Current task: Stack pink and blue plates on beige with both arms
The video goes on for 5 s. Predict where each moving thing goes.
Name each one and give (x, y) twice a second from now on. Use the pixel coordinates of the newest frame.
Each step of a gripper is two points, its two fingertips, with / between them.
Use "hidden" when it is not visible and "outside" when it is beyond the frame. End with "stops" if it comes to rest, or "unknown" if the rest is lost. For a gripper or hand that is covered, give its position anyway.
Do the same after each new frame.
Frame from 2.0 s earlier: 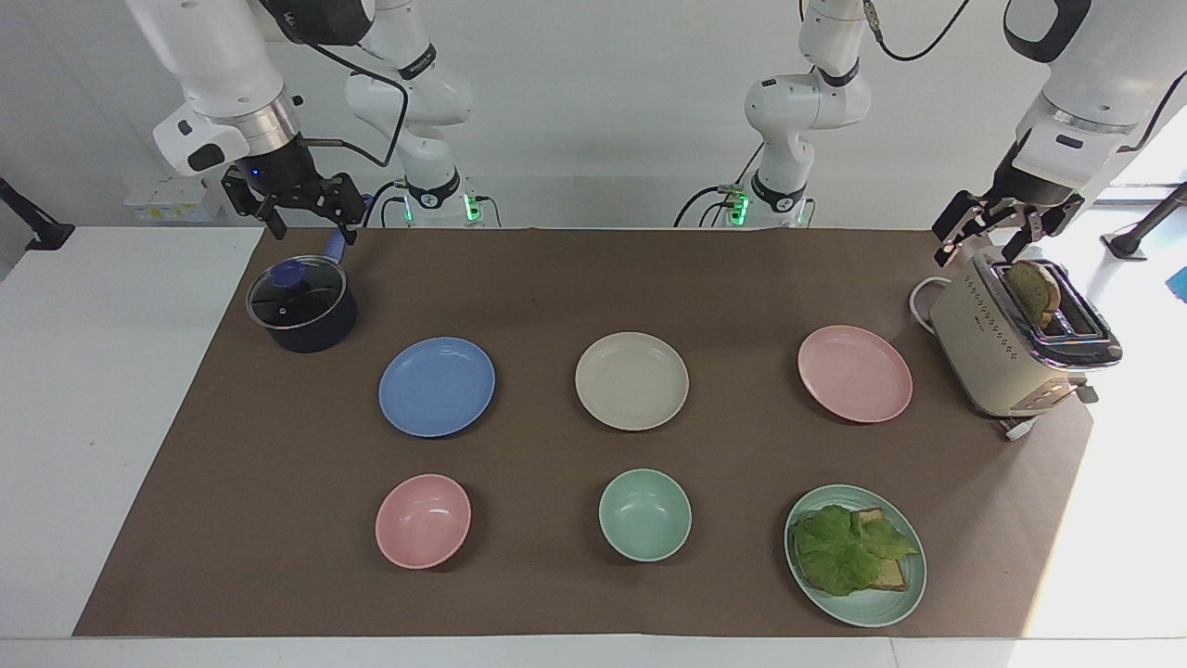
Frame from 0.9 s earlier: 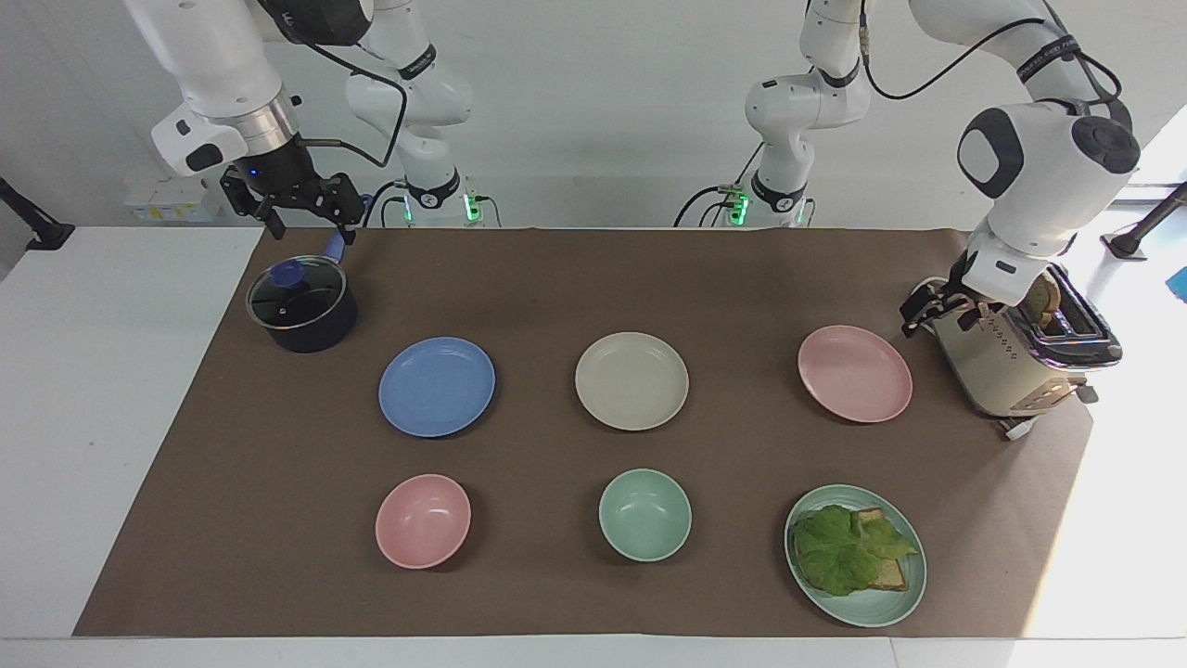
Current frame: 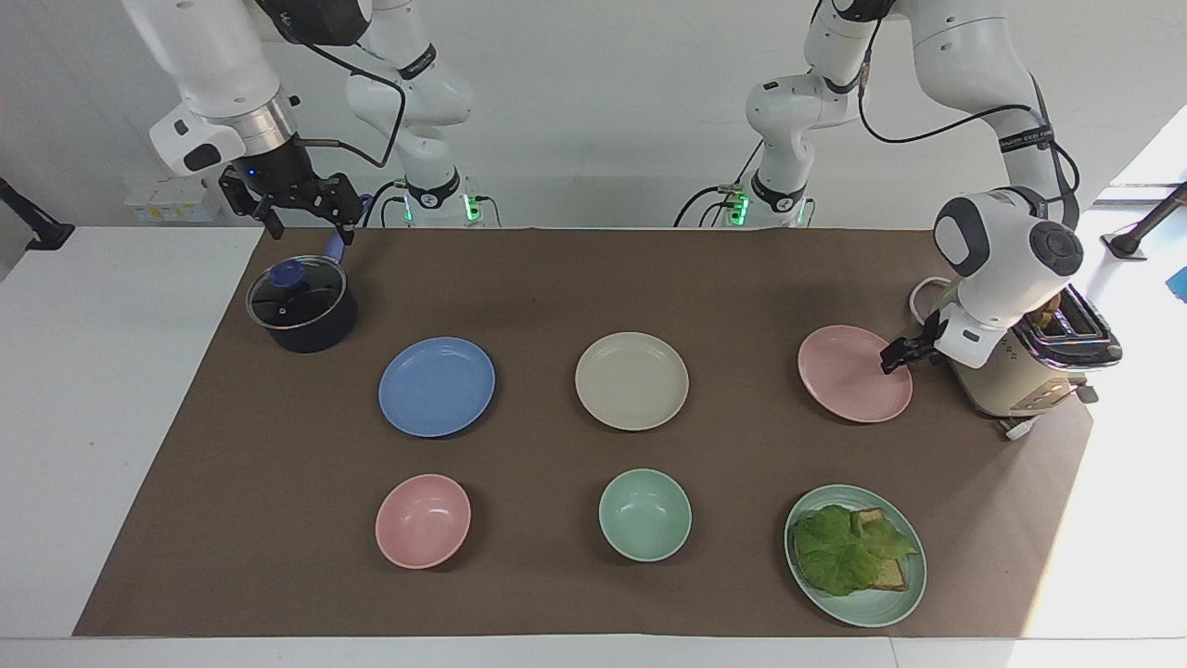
pink plate: (855, 373) (855, 373) (846, 364) (823, 339) (705, 341) (632, 373) stops
robot's left gripper: (881, 365)/(923, 355) (887, 362)/(900, 358) (897, 329)/(899, 328) (818, 305)/(820, 304) (700, 337)/(702, 336) (683, 358)/(705, 354) (790, 372)/(836, 362) (911, 312)/(970, 307) (928, 281)/(992, 276) stops
robot's right gripper: (281, 234)/(346, 239) (281, 234)/(346, 239) (281, 234)/(346, 239) (281, 234)/(346, 239) (278, 233)/(343, 239) (276, 235)/(341, 241) (274, 237)/(339, 243) (274, 237)/(340, 243) (274, 237)/(340, 243) (272, 237)/(337, 243) (257, 236)/(321, 244)

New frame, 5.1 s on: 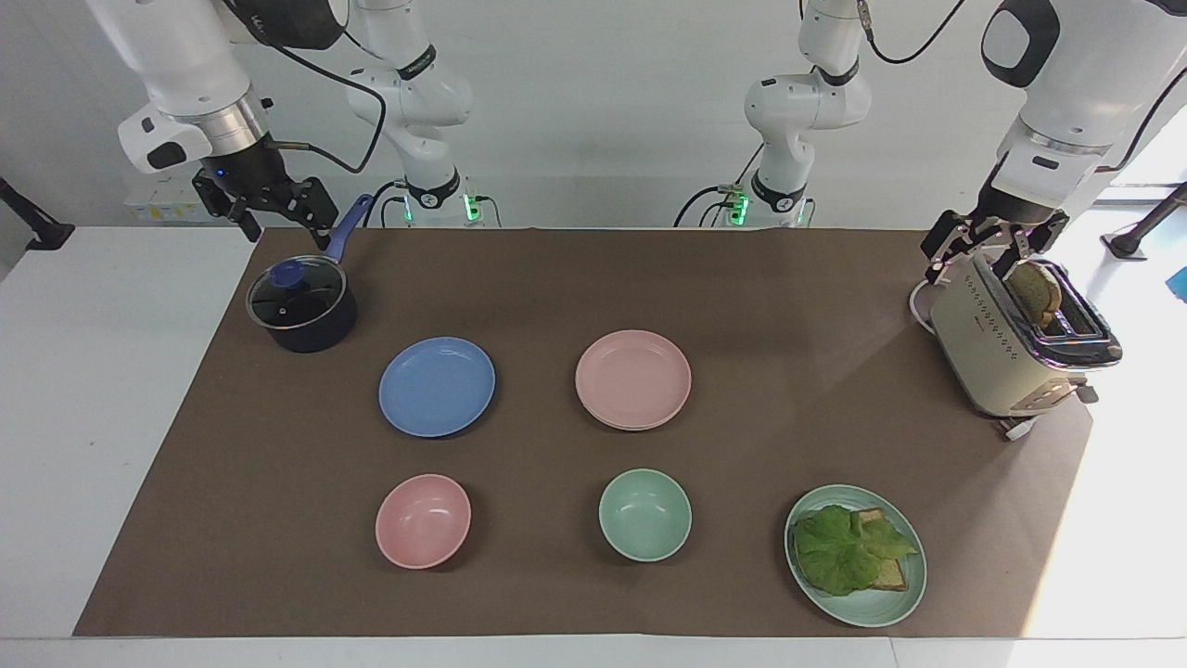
blue plate: (436, 386) (436, 386) (436, 386) (436, 386) (436, 386) (437, 386) (442, 382) (456, 371) (500, 362) (585, 364) (605, 367)
robot's right gripper: (258, 236)/(322, 244) (264, 272)/(327, 279) (312, 341)/(369, 345) (344, 386)/(396, 388) (364, 400)/(406, 402) (375, 399)/(396, 398) (386, 388)/(390, 387) (396, 365)/(399, 365) (474, 362)/(476, 362) (525, 364)/(527, 364) (553, 369)/(556, 369)

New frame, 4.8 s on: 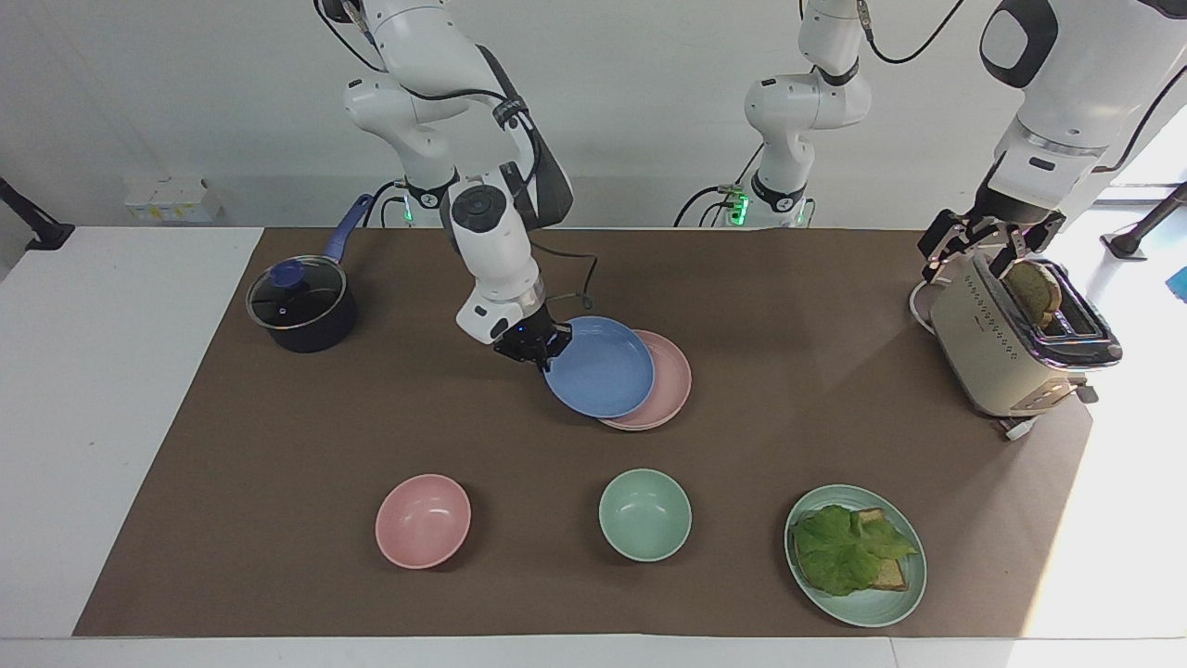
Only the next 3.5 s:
blue plate: (599, 367) (614, 367) (621, 367) (631, 374) stops
robot's right gripper: (543, 369)/(545, 369) (557, 371)/(559, 371) (571, 374)/(573, 373) (577, 380)/(582, 379) (546, 379)/(590, 374) (418, 336)/(474, 340) (314, 287)/(372, 299) (274, 242)/(337, 255)

